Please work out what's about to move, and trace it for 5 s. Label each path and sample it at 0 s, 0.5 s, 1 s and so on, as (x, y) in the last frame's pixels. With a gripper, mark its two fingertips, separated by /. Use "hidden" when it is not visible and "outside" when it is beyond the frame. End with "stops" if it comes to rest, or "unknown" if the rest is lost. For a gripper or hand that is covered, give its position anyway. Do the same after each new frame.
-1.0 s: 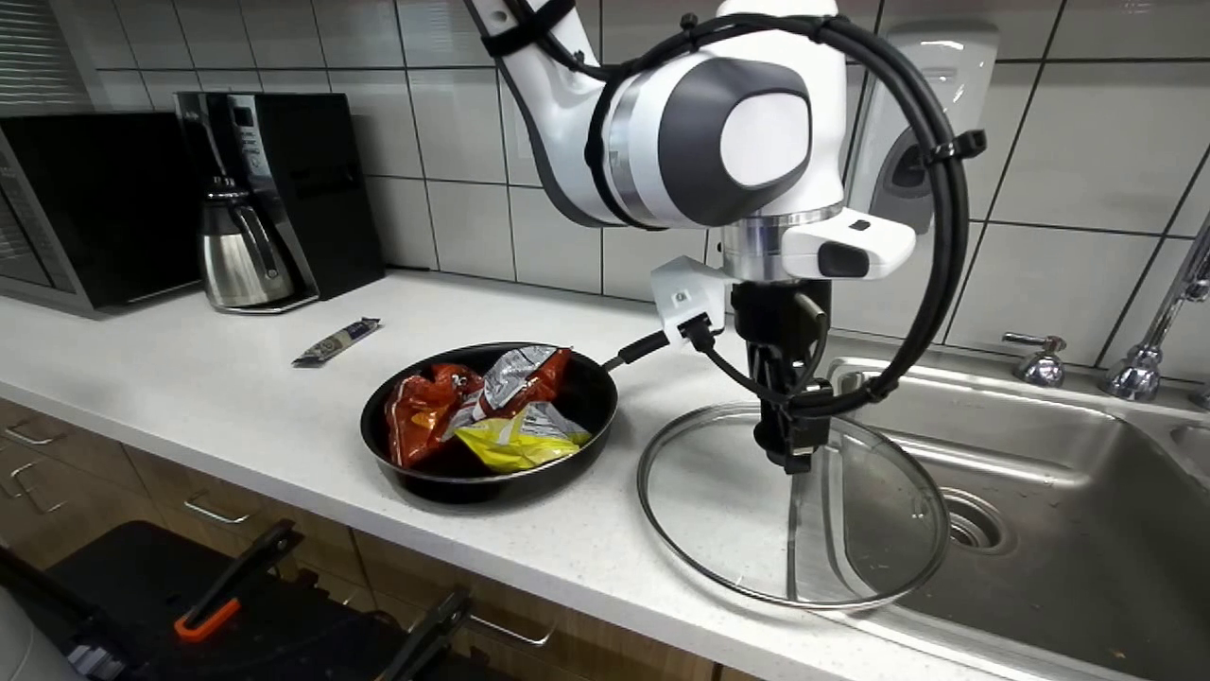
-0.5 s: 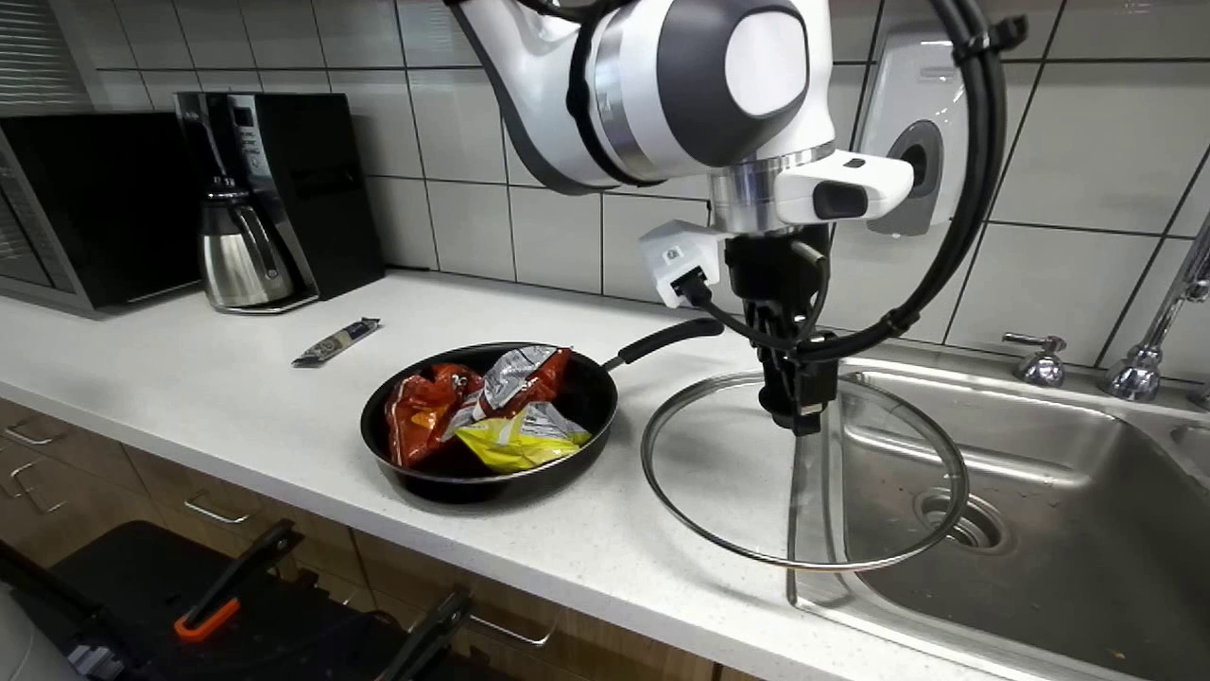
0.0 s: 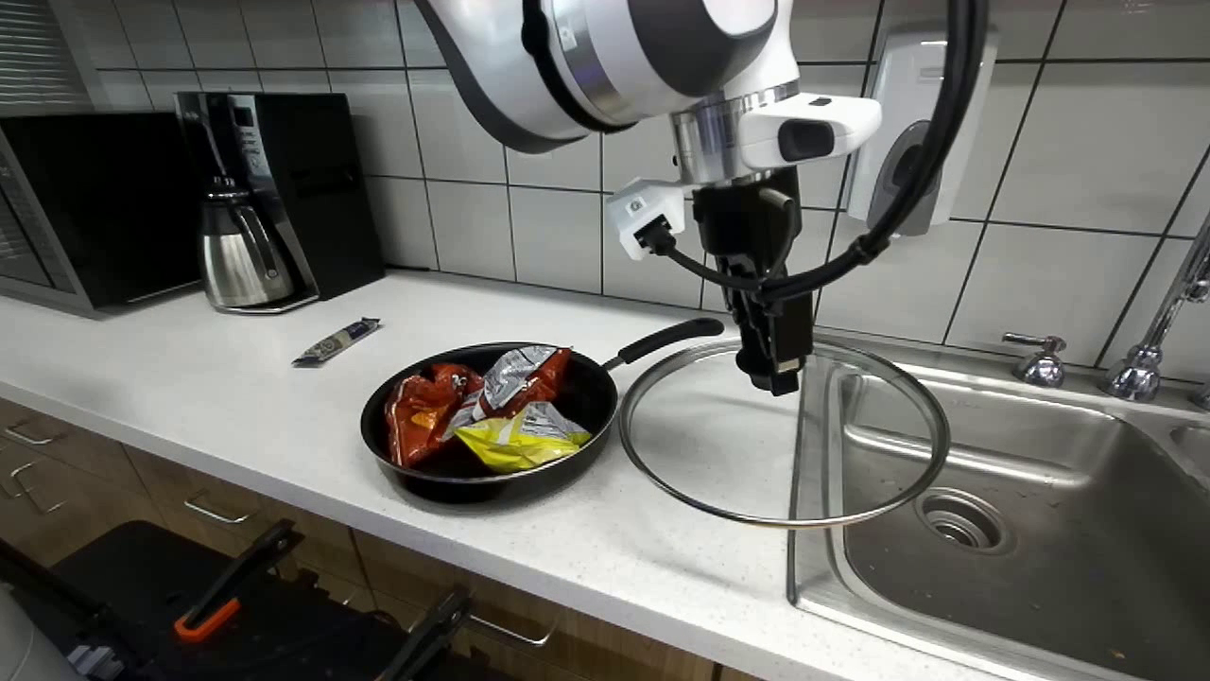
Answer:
glass lid with black knob: (785, 429) (715, 385) (651, 369) (587, 355) (536, 357) (507, 370) (495, 383) (488, 391) (480, 399) (477, 408) (478, 412)
gripper: (787, 390)/(757, 362) (721, 344)/(695, 320) (653, 324)/(632, 301) (599, 318)/(579, 297) (549, 321)/(527, 302) (524, 334)/(499, 316) (517, 346)/(490, 328) (510, 357)/(484, 338) (503, 360)/(476, 343) (495, 371)/(468, 353) (495, 378)/(468, 361)

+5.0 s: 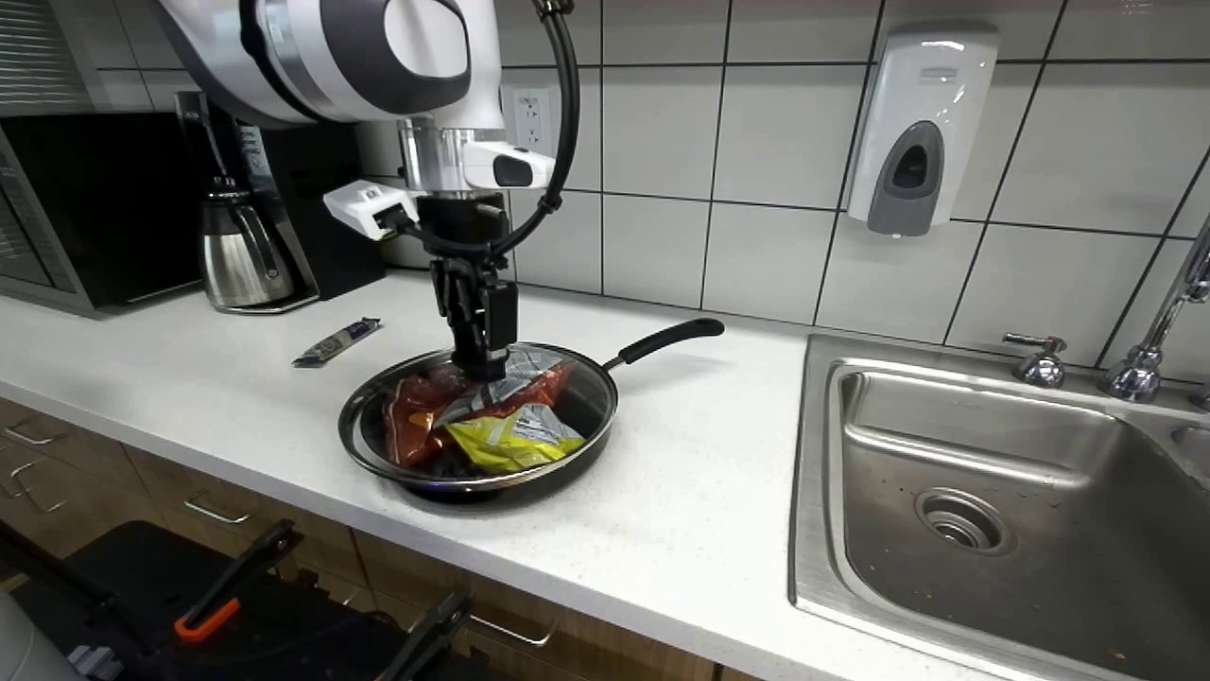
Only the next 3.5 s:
gripper: (495, 378)/(468, 361) (497, 370)/(469, 354) (498, 372)/(469, 357) (507, 371)/(478, 357) (508, 371)/(479, 357) (519, 360)/(475, 341) (523, 336)/(479, 318) (525, 304)/(480, 288)

